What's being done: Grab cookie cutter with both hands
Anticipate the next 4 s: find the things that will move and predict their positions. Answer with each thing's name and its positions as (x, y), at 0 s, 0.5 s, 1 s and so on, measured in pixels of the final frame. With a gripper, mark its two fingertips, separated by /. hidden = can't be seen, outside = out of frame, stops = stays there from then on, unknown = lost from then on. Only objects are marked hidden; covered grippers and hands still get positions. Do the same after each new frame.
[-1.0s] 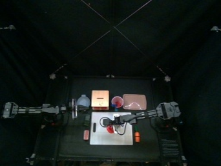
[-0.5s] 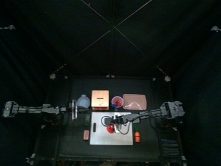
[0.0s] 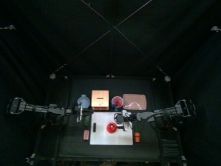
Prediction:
robot's left gripper: (93, 112)/(92, 116) (101, 116)/(101, 121) (104, 119)/(104, 126) (107, 124)/(106, 131) (109, 124)/(109, 132) stops
robot's right gripper: (116, 127)/(115, 118) (118, 126)/(117, 118) (117, 127)/(116, 119) (116, 130)/(115, 121) (115, 131)/(115, 123) (115, 133)/(114, 124) (115, 134)/(114, 125) (114, 132)/(114, 124) (114, 130)/(114, 124)

